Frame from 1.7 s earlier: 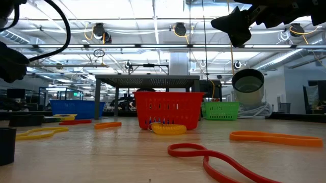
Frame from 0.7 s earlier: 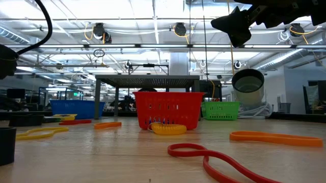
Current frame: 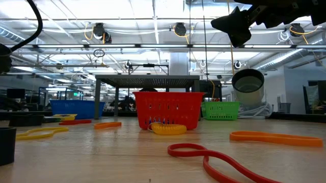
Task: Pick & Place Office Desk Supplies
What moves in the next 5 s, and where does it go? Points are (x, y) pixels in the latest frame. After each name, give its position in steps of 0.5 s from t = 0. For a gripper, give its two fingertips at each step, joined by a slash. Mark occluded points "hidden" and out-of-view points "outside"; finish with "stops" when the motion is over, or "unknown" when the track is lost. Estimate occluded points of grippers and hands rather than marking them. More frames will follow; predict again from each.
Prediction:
robot's right gripper: (229, 3)/(212, 28) (229, 4)/(212, 28) (229, 3)/(212, 28) (230, 5)/(212, 29) (230, 5)/(212, 29) (230, 5)/(212, 29) (230, 5)/(212, 29) (230, 5)/(212, 29) (230, 7)/(212, 30) (231, 8)/(213, 31) (234, 21)/(216, 41)

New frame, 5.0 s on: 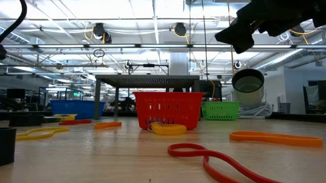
robot's right gripper: (234, 21)/(216, 41) (228, 22)/(214, 43) (230, 27)/(215, 47) (230, 27)/(215, 47) (230, 28)/(215, 48) (230, 28)/(215, 48) (230, 26)/(215, 46) (229, 23)/(214, 43) (217, 9)/(204, 28) outside/(219, 28) (244, 16)/(220, 44)

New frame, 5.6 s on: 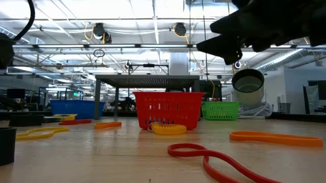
yellow and green retail package: hidden hidden hidden hidden hidden hidden hidden hidden hidden (127, 20) (165, 17)
robot's right gripper: (208, 34)/(196, 51) (200, 39)/(191, 57) (202, 48)/(195, 67) (207, 45)/(198, 66) (208, 45)/(199, 65) (208, 45)/(199, 65) (207, 45)/(198, 65) (207, 44)/(198, 64) (203, 8)/(192, 32) (197, 8)/(187, 31) outside/(181, 19)

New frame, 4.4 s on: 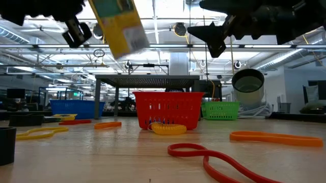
yellow and green retail package: (118, 20) (162, 16) (177, 20) (179, 19) (182, 16) (186, 13) (189, 11) (199, 14) (214, 27) (219, 48) (219, 59)
robot's left gripper: outside outside outside outside outside outside outside outside outside outside (162, 14)/outside
robot's right gripper: (198, 9)/(188, 32) outside/(180, 21) outside/(183, 3) outside outside outside outside outside outside (217, 31)/(217, 31) (207, 45)/(207, 45)

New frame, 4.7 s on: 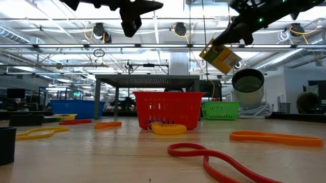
yellow and green retail package: (221, 56) (218, 61) (215, 66) (212, 73) (210, 76) (215, 92) (221, 108) stops
robot's left gripper: (162, 5)/outside (162, 14)/outside (162, 15)/(161, 0) (163, 19)/(163, 6) (164, 24)/(165, 11) (164, 25)/(165, 13) (164, 25)/(165, 14) (163, 9)/outside outside (174, 3)/outside outside
robot's right gripper: (213, 44)/(213, 44) (207, 45)/(207, 45) (214, 50)/(214, 50) (211, 59)/(211, 59) (209, 62)/(209, 62) (209, 61)/(209, 62) (206, 56)/(205, 59) (203, 21)/(196, 31) (207, 8)/(202, 18) (211, 65)/(208, 67) (246, 73)/(239, 80)

